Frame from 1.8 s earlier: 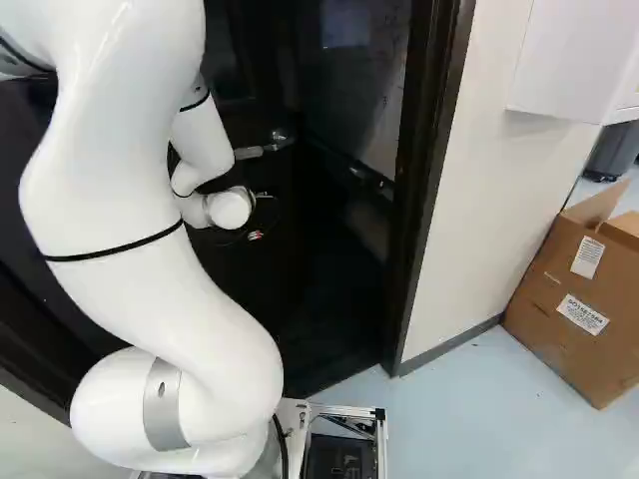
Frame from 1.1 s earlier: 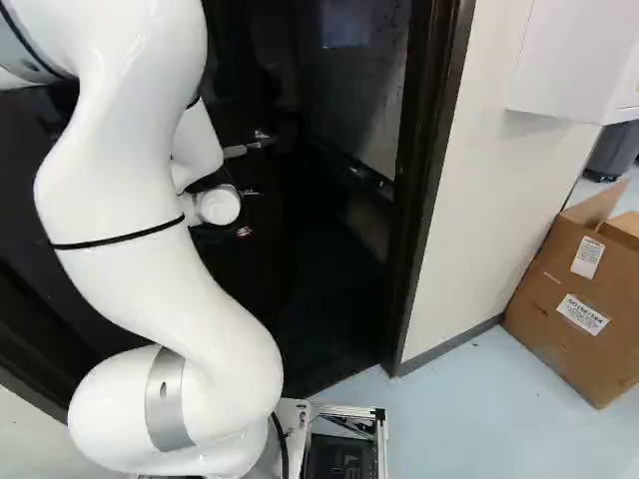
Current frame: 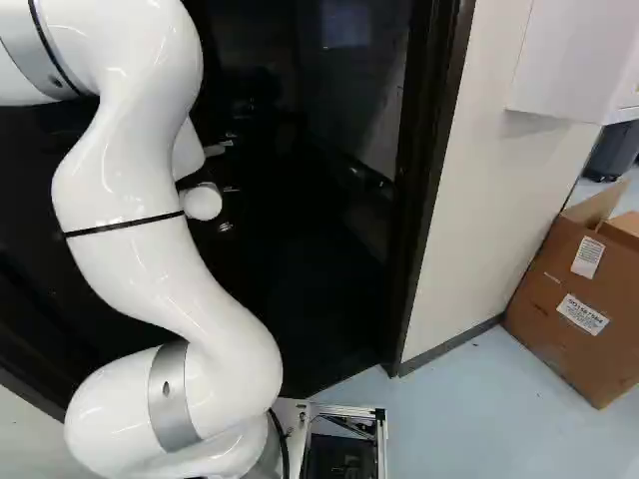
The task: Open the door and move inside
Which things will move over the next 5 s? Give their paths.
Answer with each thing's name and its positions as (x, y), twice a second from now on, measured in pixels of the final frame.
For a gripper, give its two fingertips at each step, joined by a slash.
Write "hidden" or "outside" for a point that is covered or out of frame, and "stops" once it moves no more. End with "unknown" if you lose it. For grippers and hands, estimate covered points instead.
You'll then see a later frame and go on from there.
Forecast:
dark door with metal handle: (125, 180) (116, 179) (108, 178) (100, 178) (92, 178) (86, 178) (82, 178) stops
black robot gripper: (199, 165)/(229, 164) (188, 165)/(217, 164) (176, 165)/(204, 164) (164, 166)/(192, 165) (153, 168)/(181, 167) (143, 170)/(171, 169) (134, 173)/(162, 172) (128, 174)/(156, 173) (129, 175)/(157, 174) (135, 175)/(164, 174) (143, 175)/(174, 174)

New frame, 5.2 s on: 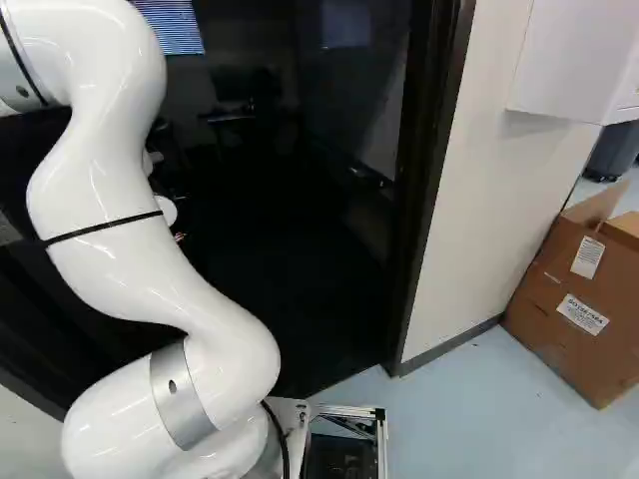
dark door with metal handle: (78, 178) (78, 178) (78, 178) (78, 178) (78, 178) (78, 178) (78, 178) (79, 179) (80, 181) (78, 186) (79, 192)
black robot gripper: (147, 175)/(178, 174) (158, 174)/(189, 173) (180, 173)/(213, 172) (211, 175)/(247, 175) (236, 183)/(276, 183) (249, 193)/(293, 193) (262, 202)/(310, 203) (270, 208)/(321, 209) stops

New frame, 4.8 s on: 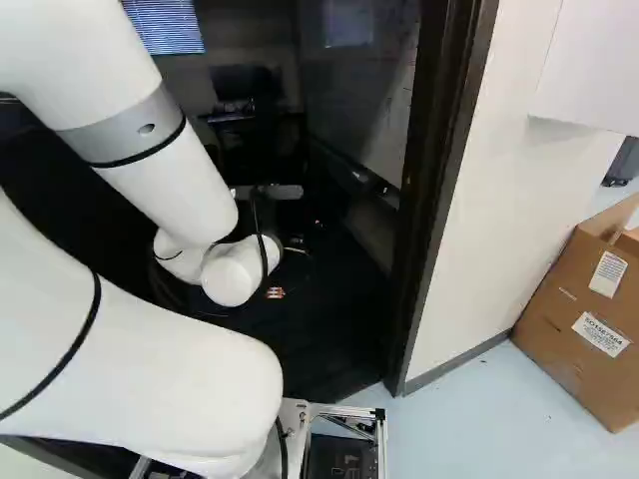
dark door with metal handle: (77, 189) (82, 198) (93, 213) (103, 228) (110, 239) (112, 247) (114, 255) (114, 263) (107, 270) (101, 277) (92, 288)

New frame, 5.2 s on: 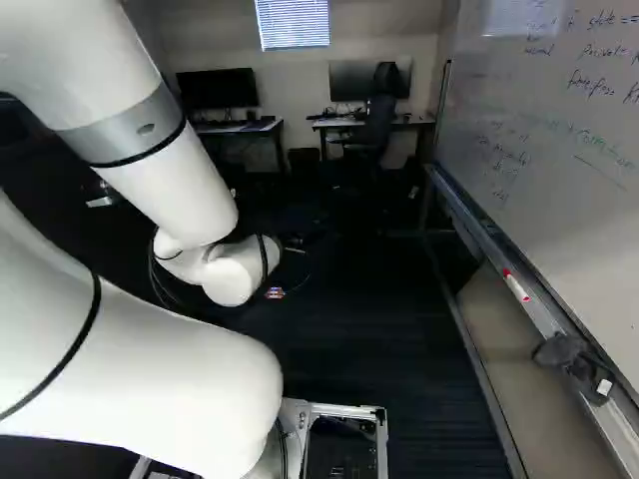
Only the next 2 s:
dark door with metal handle: (88, 294) (74, 317) (59, 347) (44, 386) (40, 397)

